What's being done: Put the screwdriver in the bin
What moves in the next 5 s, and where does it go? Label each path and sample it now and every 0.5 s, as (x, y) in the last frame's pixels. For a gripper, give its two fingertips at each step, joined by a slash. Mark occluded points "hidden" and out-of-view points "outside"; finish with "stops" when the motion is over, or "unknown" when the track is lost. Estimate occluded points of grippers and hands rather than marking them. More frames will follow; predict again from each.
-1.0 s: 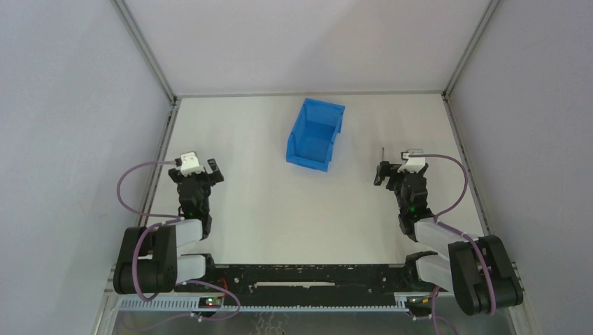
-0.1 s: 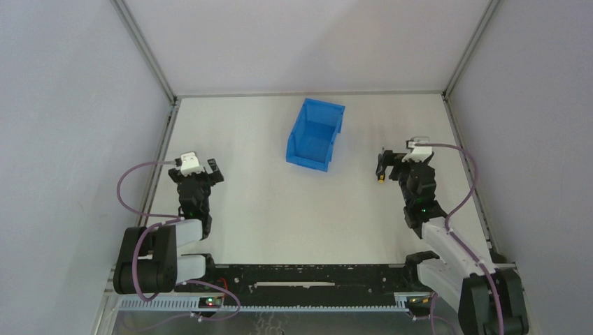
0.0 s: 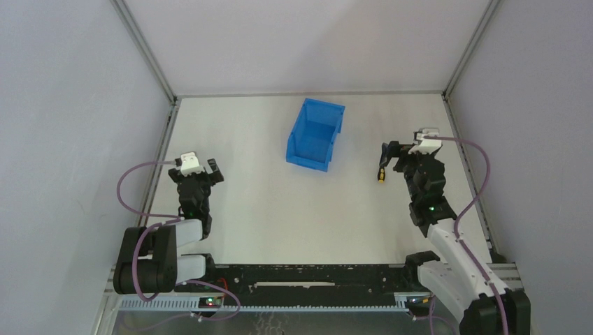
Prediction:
black and yellow screwdriver: (382, 165) (382, 165) (382, 165) (382, 165) (382, 165) (382, 165) (383, 163) (388, 154) (406, 113) (406, 99) (383, 104)
right gripper: (382, 165)/(397, 170) (397, 142)/(414, 149) (407, 132)/(425, 140) (393, 137)/(410, 141) (376, 152)/(392, 155) (370, 165)/(385, 166) (379, 168)/(385, 169) (384, 162)/(391, 163) (400, 128)/(408, 130) (400, 116)/(409, 117) (380, 119)/(388, 119)

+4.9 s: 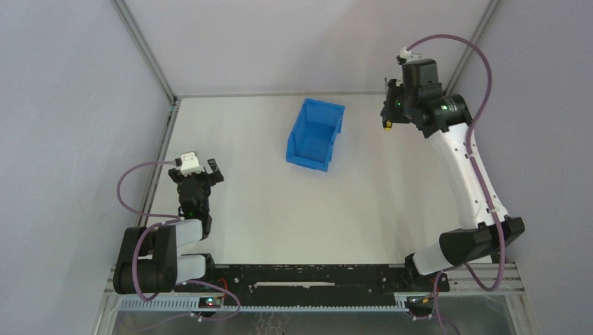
black and yellow screwdriver: (387, 104) (358, 108) (328, 112) (315, 128) (312, 141) (310, 145) stops
right gripper: (384, 118)/(392, 119) (354, 120)/(362, 120) (325, 121)/(332, 121) (312, 134)/(319, 134) (308, 144)/(316, 144) (305, 139)/(315, 139) (302, 118)/(313, 120) (291, 100)/(307, 100) (301, 100)/(318, 100) (363, 100)/(380, 102) (389, 100)/(406, 103)

